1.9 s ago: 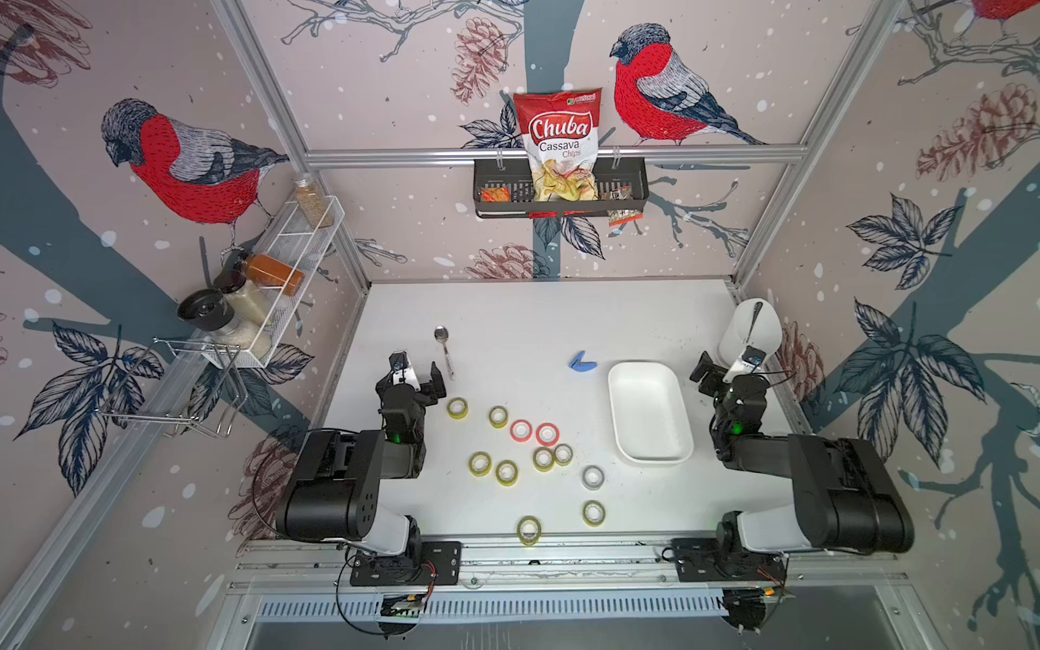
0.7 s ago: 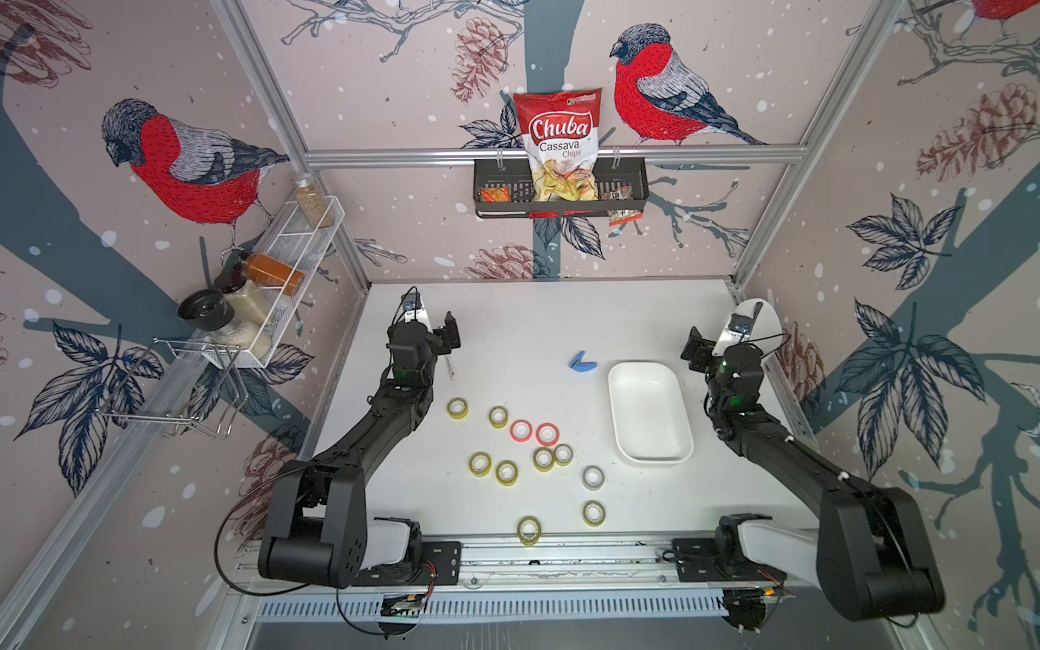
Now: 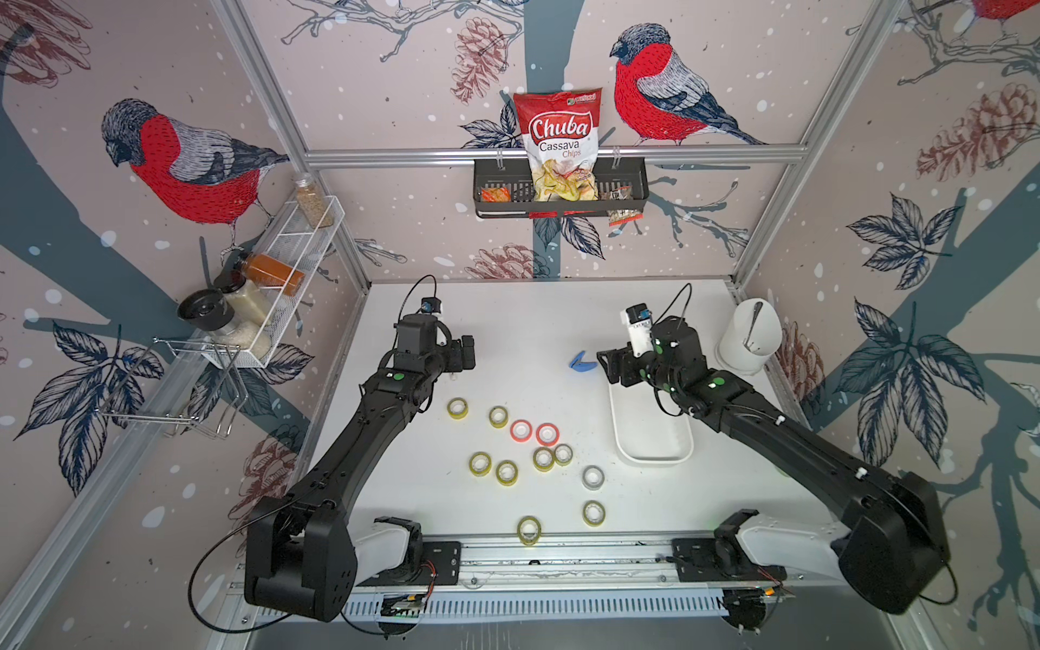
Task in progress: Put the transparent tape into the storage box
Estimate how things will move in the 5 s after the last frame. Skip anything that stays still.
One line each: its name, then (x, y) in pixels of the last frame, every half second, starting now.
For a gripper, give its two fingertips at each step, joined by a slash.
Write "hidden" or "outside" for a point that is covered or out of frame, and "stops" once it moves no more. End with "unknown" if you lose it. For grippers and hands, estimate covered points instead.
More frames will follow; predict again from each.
yellowish transparent tape roll: (528, 530) (528, 530) (528, 530) (528, 530) (528, 530) (529, 529) (531, 524) (552, 477) (602, 415) (635, 395) (630, 391)
robot's left gripper: (433, 343)/(471, 341) (434, 349)/(469, 349) (436, 352)/(468, 351) (434, 355)/(466, 354) (429, 357)/(459, 354) (430, 358)/(458, 354) (430, 358)/(458, 354) (433, 359)/(460, 355) (459, 361)/(484, 361) (467, 362)/(491, 363) (467, 360)/(491, 361)
robot's right gripper: (599, 355)/(628, 345) (569, 413)/(592, 396) (551, 470)/(567, 447) (541, 515)/(551, 491) (530, 527)/(538, 507) (527, 527)/(533, 512) (530, 524)/(533, 516) (547, 476)/(551, 472) (606, 410)/(611, 409) (645, 397)/(650, 399) (633, 392)/(640, 394)

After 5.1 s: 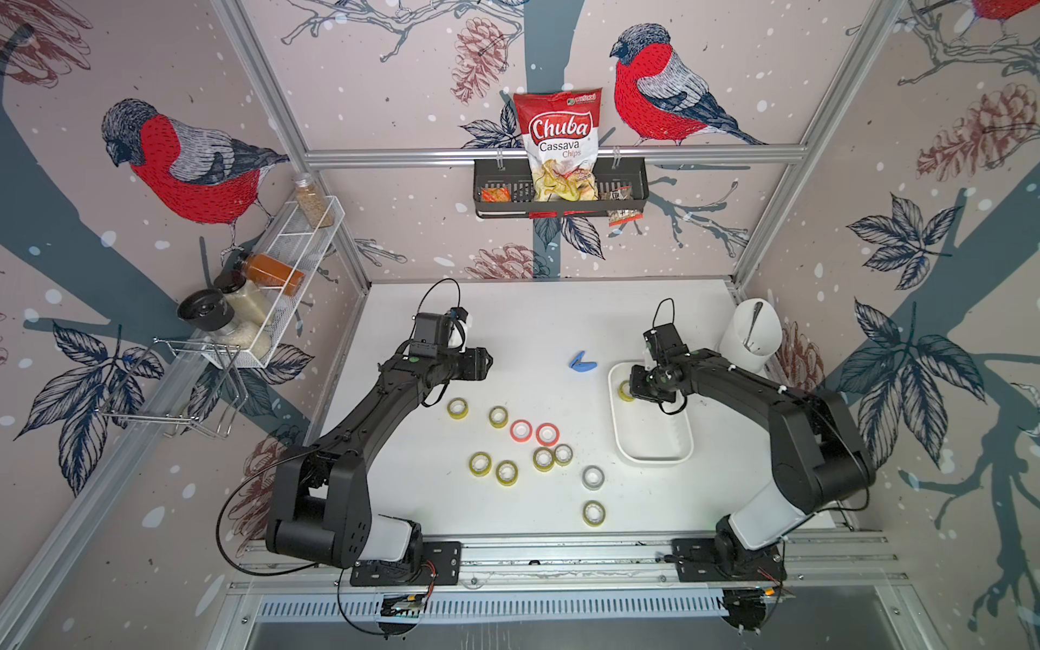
greyish transparent tape roll: (593, 476) (593, 476) (593, 476) (593, 476) (593, 476) (593, 476) hidden hidden hidden (653, 411) (644, 407)
robot's left gripper: (468, 360)/(491, 361) (471, 360)/(494, 361) (474, 360)/(496, 362) (493, 364)/(514, 369) (501, 373)/(521, 379) (504, 378)/(523, 384) (504, 378)/(524, 385) (506, 380)/(525, 387) (522, 382)/(540, 390) (555, 377)/(573, 389) (560, 379)/(576, 391)
robot's right gripper: (630, 391)/(638, 392) (623, 380)/(637, 383) (615, 384)/(638, 383) (586, 446)/(607, 433) (576, 479)/(596, 464) (576, 479)/(599, 465) (583, 482)/(604, 471) (574, 472)/(592, 463) (598, 415)/(616, 413) (647, 409)/(665, 414) (637, 402)/(655, 407)

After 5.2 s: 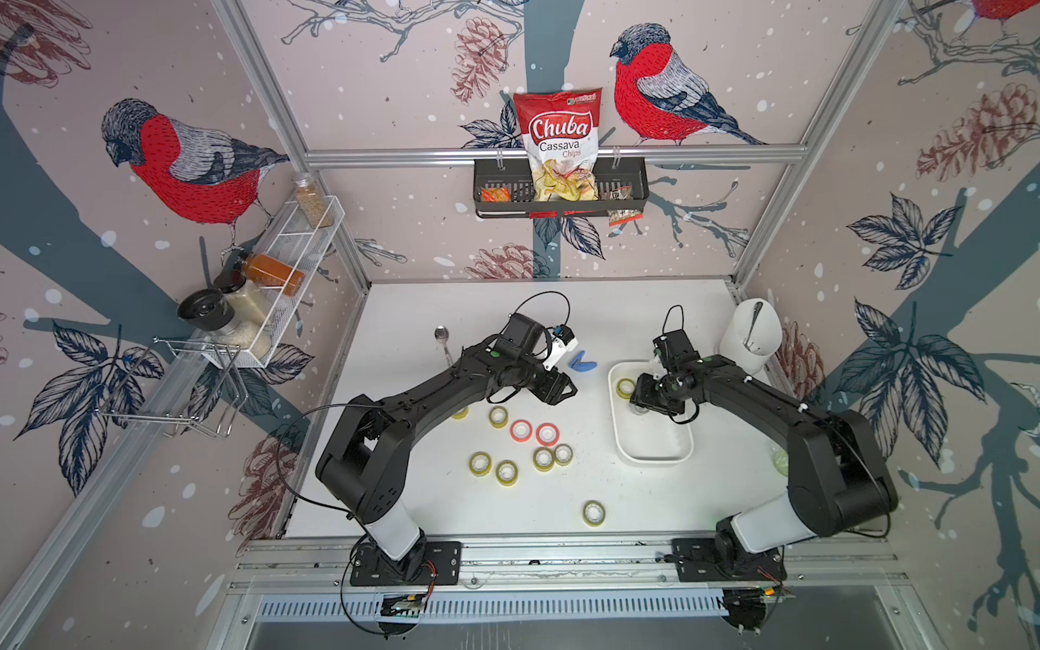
yellowish transparent tape roll: (593, 513) (593, 513) (593, 513) (593, 513) (593, 513) (593, 513) (593, 513) (593, 513) (592, 509) (590, 500) (617, 461)
robot's left gripper: (560, 380)/(576, 392) (560, 380)/(575, 392) (560, 379)/(575, 392) (560, 380)/(575, 392) (546, 371)/(562, 381) stops
robot's right gripper: (631, 401)/(648, 406) (622, 404)/(639, 408) (617, 399)/(638, 404) (612, 393)/(635, 393) (590, 437)/(612, 426) (584, 496)/(605, 480) (580, 510)/(603, 498) (580, 515)/(604, 505) (581, 517)/(603, 507) (578, 501)/(596, 494) (597, 443)/(615, 444)

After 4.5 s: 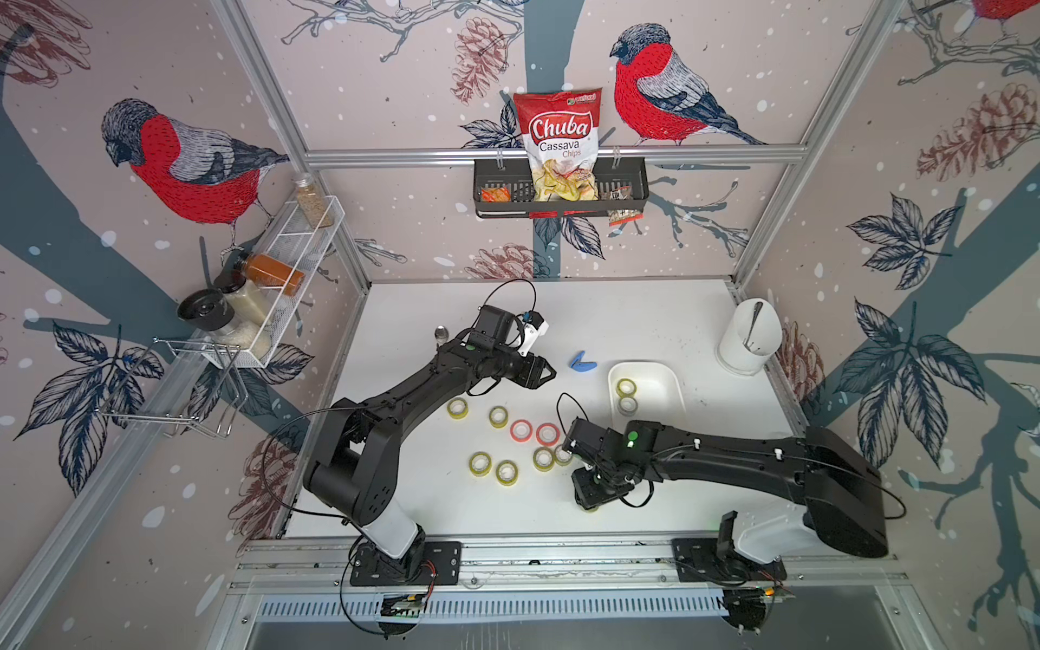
yellowish transparent tape roll: (590, 500) (617, 461) (645, 421) (658, 402) (650, 387) (646, 384) (642, 388) (642, 388) (642, 388) hidden hidden
robot's left gripper: (538, 367)/(555, 375) (542, 369)/(557, 376) (556, 379)/(570, 388) (556, 379)/(571, 387) (556, 377)/(570, 386) (555, 377)/(570, 386) (555, 377)/(570, 386) (553, 374)/(568, 382) (542, 373)/(558, 381) (519, 383)/(536, 388) (515, 400)/(531, 403)
robot's right gripper: (578, 501)/(596, 494) (597, 443)/(615, 444) (634, 409)/(652, 416) (651, 398)/(669, 407) (642, 379)/(658, 388) (639, 376)/(656, 385) (633, 377)/(652, 386) (627, 361)/(649, 369) (599, 372)/(622, 371) (568, 409)/(589, 398) (561, 451)/(578, 439)

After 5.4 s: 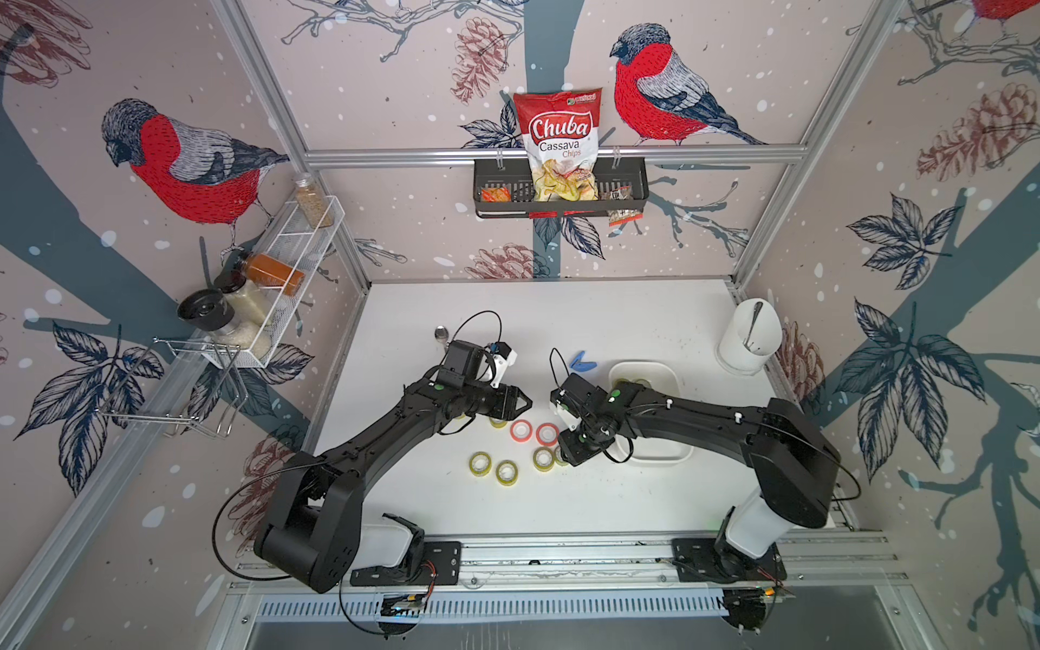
pale transparent tape roll: (562, 453) (562, 453) (562, 455) (562, 457) (562, 457) (562, 457) (562, 458) (569, 434) (609, 405) (648, 408) (655, 404)
robot's left gripper: (514, 400)/(531, 404) (515, 401)/(531, 405) (515, 401)/(532, 405) (516, 400)/(532, 404) (516, 400)/(532, 403) (516, 400)/(532, 403) (516, 400)/(532, 403) (521, 398)/(536, 403) (551, 393)/(566, 401) (569, 375)/(583, 384) (569, 380)/(582, 389)
robot's right gripper: (563, 459)/(577, 450) (562, 454)/(575, 448) (563, 456)/(573, 452) (568, 443)/(571, 443) (563, 447)/(575, 443) (565, 454)/(574, 451) (565, 457)/(570, 455) (571, 433)/(575, 432) (613, 404)/(617, 405) (660, 412)/(664, 414) (659, 406)/(663, 407)

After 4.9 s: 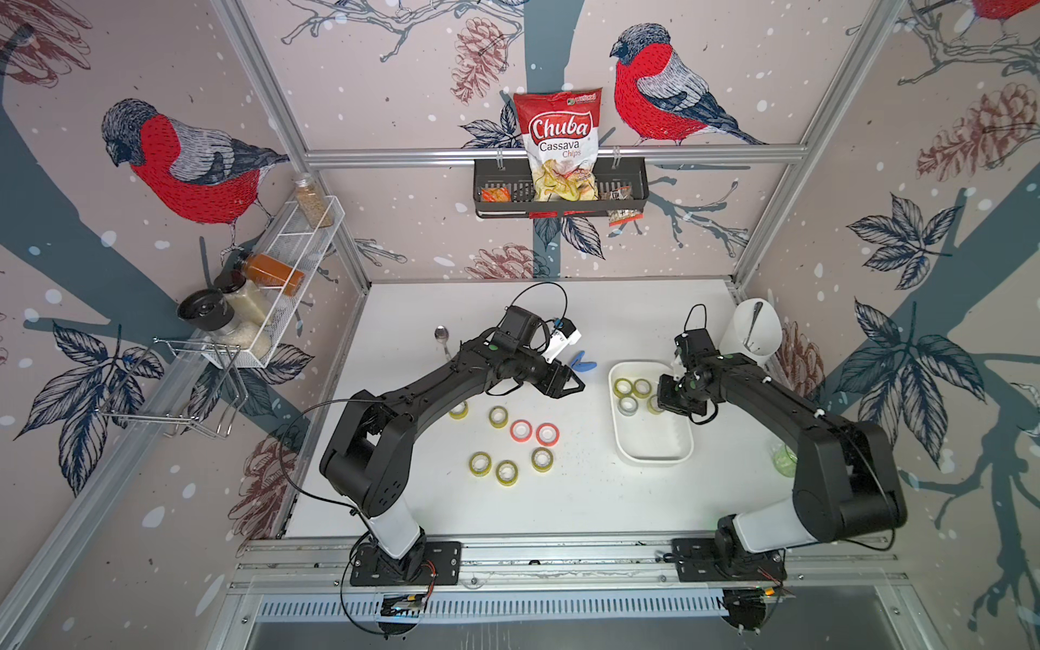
robot's left gripper: (570, 378)/(583, 387) (569, 379)/(582, 389) (568, 379)/(581, 389) (560, 375)/(574, 384) (533, 384)/(548, 389) (516, 394)/(532, 397) (500, 398)/(517, 399) stops
robot's right gripper: (660, 406)/(664, 407) (653, 407)/(658, 409) (644, 402)/(653, 404) (646, 383)/(662, 386) (605, 391)/(628, 386) (564, 436)/(587, 422) (536, 465)/(556, 450) (530, 463)/(552, 455) stops

